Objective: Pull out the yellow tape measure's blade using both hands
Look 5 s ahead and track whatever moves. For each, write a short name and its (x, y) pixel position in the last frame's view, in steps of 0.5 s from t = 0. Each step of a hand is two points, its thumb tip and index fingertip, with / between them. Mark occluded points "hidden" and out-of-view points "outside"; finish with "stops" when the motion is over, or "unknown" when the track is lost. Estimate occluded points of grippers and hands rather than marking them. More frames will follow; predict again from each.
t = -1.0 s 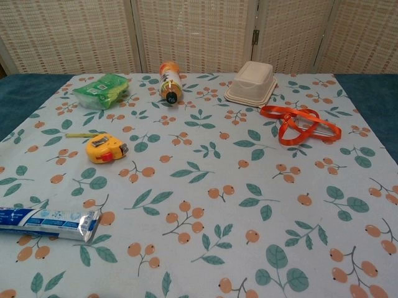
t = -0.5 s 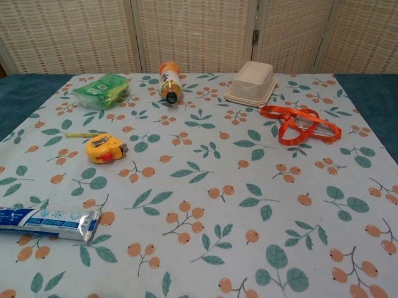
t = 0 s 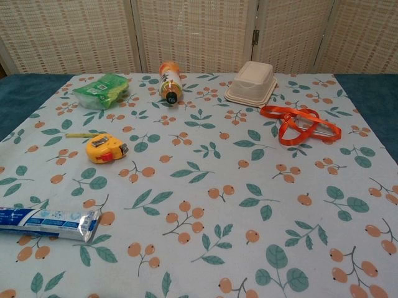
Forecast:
yellow tape measure: (106, 148) (106, 148) (106, 148) (106, 148) (106, 148) (107, 148) (120, 140) (140, 119) (160, 107) (177, 113) (181, 114)
left robot hand: outside (6, 127)/(39, 58) (55, 142)/(92, 94) (79, 158)/(117, 123) (87, 164)/(119, 136) (94, 162)/(118, 139) (109, 156)/(130, 128) (130, 140)/(149, 105) (150, 131)/(168, 91) (166, 137)/(185, 96) (170, 138)/(189, 97)
right robot hand: outside outside outside outside outside outside outside (359, 97)/(349, 61) (271, 117)/(252, 84) (227, 113)/(216, 89) (219, 115)/(209, 98)

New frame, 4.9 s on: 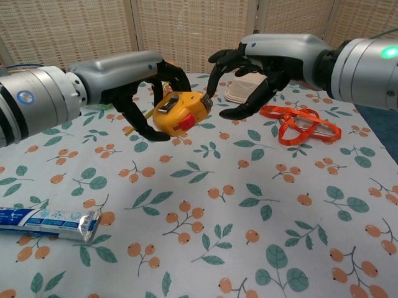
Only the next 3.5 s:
yellow tape measure: (181, 113) (183, 116) (182, 118) (179, 121) (180, 124) (180, 124) (165, 123) (150, 121)
left robot hand: (170, 138)/(188, 97) (171, 140)/(190, 100) (170, 142)/(189, 102) (168, 144)/(186, 104) (168, 148)/(186, 108) (168, 148)/(185, 109) (148, 146)/(164, 109) (119, 146)/(135, 110)
right robot hand: (220, 114)/(209, 97) (219, 118)/(209, 102) (219, 122)/(213, 110) (218, 124)/(220, 116) (218, 126)/(224, 118) (222, 124)/(232, 116) (242, 115)/(254, 107) (278, 104)/(290, 97)

